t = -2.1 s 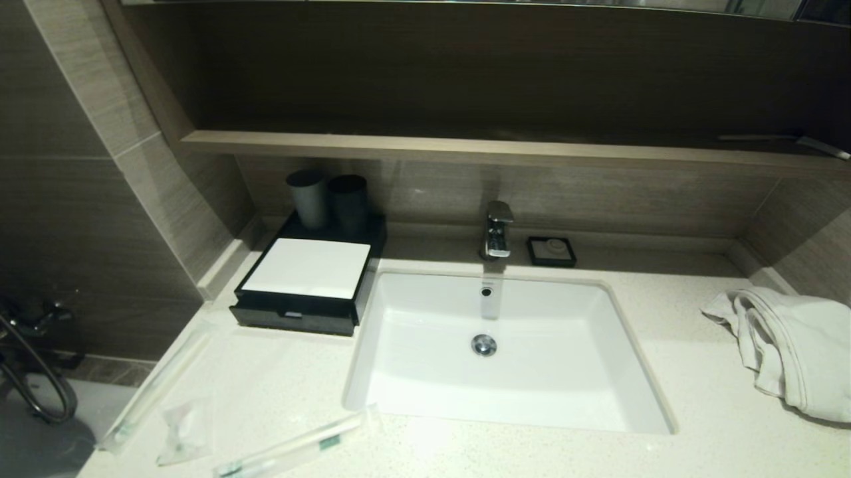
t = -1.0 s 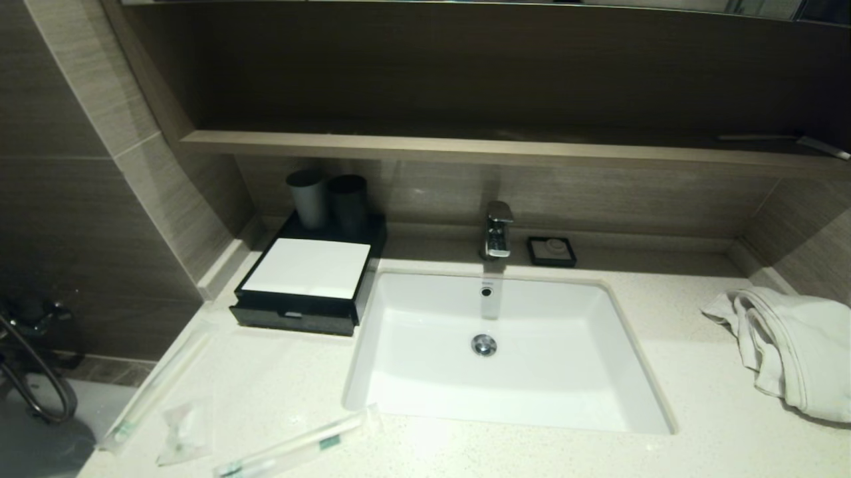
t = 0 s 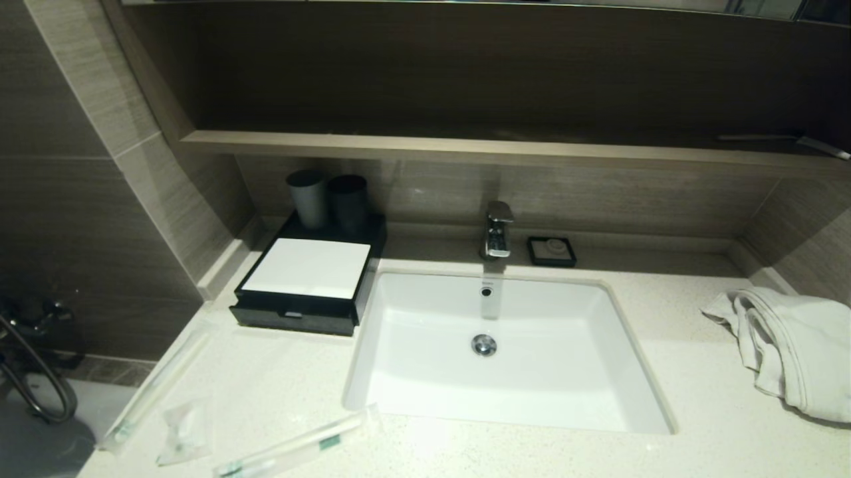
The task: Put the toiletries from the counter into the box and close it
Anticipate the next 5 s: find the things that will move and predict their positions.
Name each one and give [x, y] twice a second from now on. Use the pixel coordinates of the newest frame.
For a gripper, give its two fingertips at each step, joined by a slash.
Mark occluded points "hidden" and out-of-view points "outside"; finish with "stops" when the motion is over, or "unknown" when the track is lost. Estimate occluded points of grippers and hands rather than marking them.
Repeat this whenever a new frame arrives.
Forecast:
robot's left gripper: outside outside outside outside outside outside [63, 316]/[65, 316] [161, 312]/[163, 311] [218, 310]/[220, 310] [255, 315]/[257, 315] [261, 325]/[263, 326]

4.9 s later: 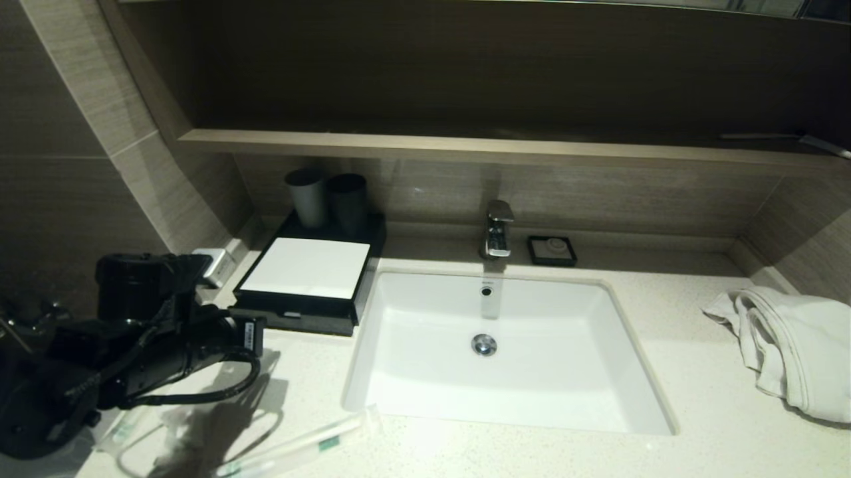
robot's left gripper: [260, 323]/[261, 323] [268, 325]/[269, 325] [273, 331]/[275, 331] [272, 326]/[274, 326] [274, 325]/[275, 325] [275, 327]/[277, 327] [279, 328]/[281, 329] [283, 325]/[284, 325] [284, 323]/[285, 323] [284, 319]/[285, 319] [285, 316]/[286, 316]

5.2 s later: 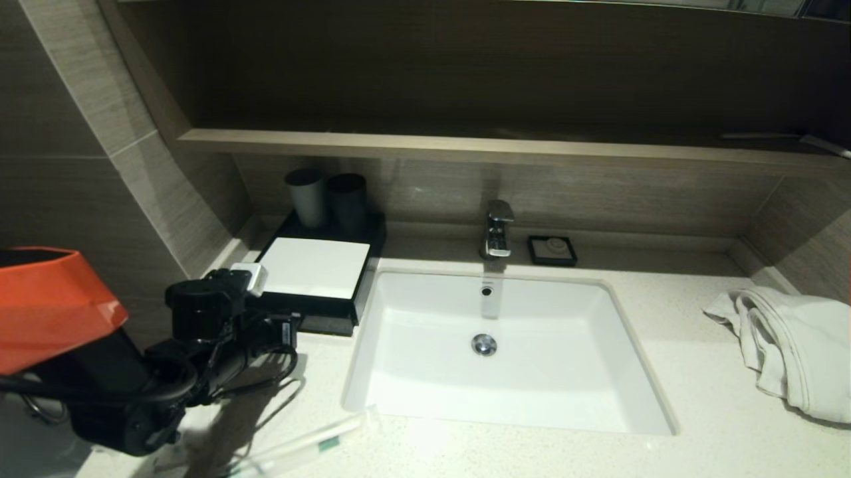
black box drawer: [307, 279] [307, 279] [307, 279] [307, 279] [307, 279] [307, 279] [307, 279] [306, 283] [305, 288] [303, 293] [300, 301]

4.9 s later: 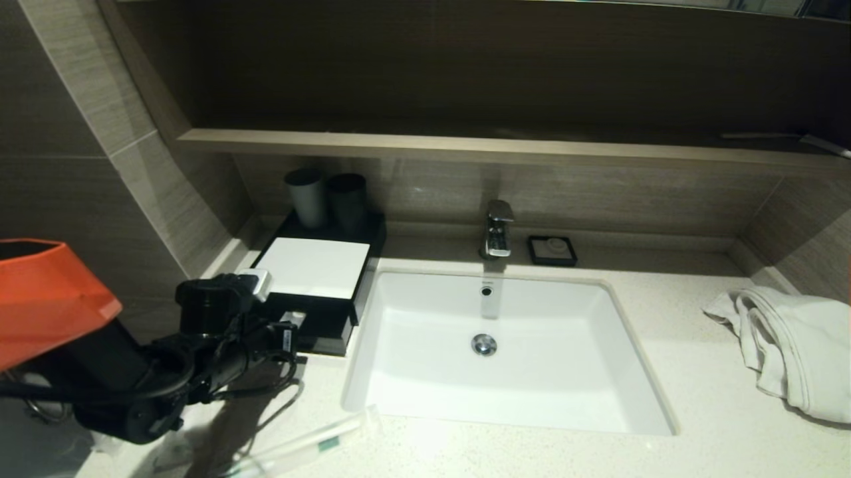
black box drawer: [300, 300] [298, 306] [294, 314] [291, 322] [287, 330] stops
robot's left gripper: [286, 328]/[287, 328] [281, 335]/[282, 335] [274, 346]/[276, 346] [268, 357]/[269, 357] [264, 364]/[265, 364] [263, 366]/[264, 367] [268, 338]/[270, 338] [254, 327]/[256, 327] [260, 342]/[261, 342] [268, 346]/[269, 346] [267, 353]/[269, 353]

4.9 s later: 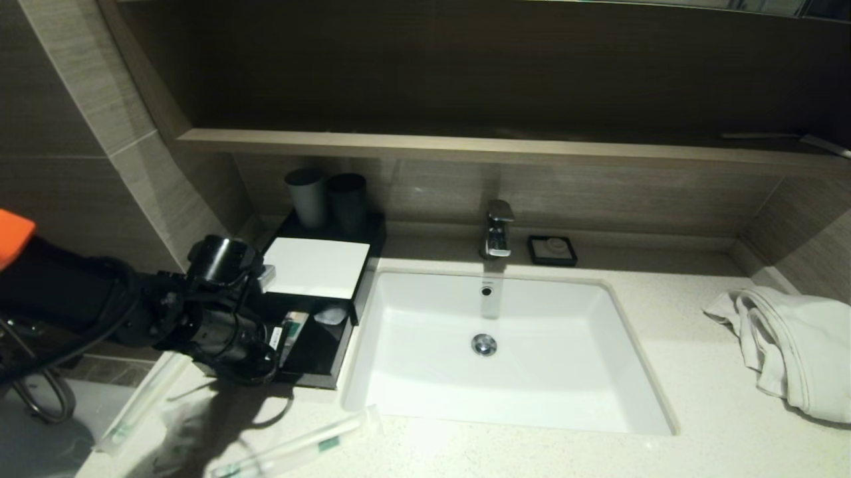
black box drawer: [286, 332] [286, 332] [286, 332] [278, 344] stops
robot's left gripper: [268, 351]/[269, 351] [266, 358]/[268, 358] [262, 368]/[263, 368] [253, 381]/[254, 381] [243, 386]/[245, 386] [236, 374]/[237, 374] [197, 383]/[199, 384] [169, 442]/[171, 443] outside outside outside

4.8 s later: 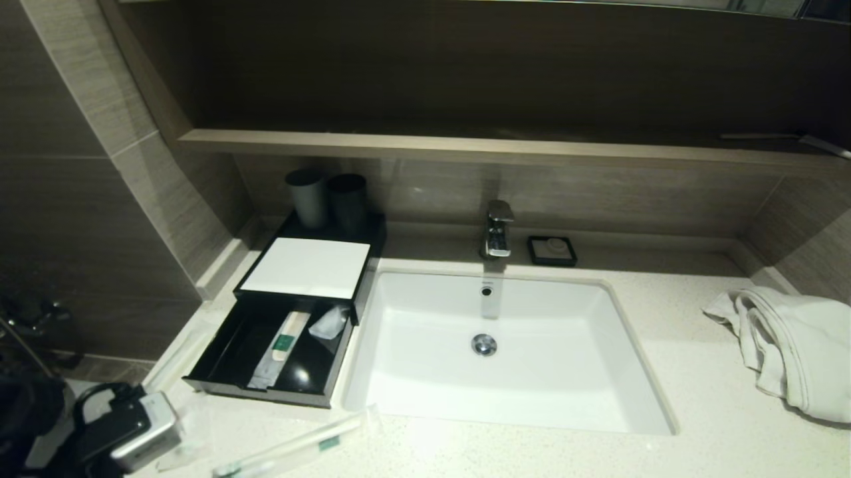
robot's left gripper: outside outside outside outside outside [220, 466]/outside [218, 457]/outside [216, 455]/outside [211, 451]/outside [215, 445]/outside [219, 441]/outside

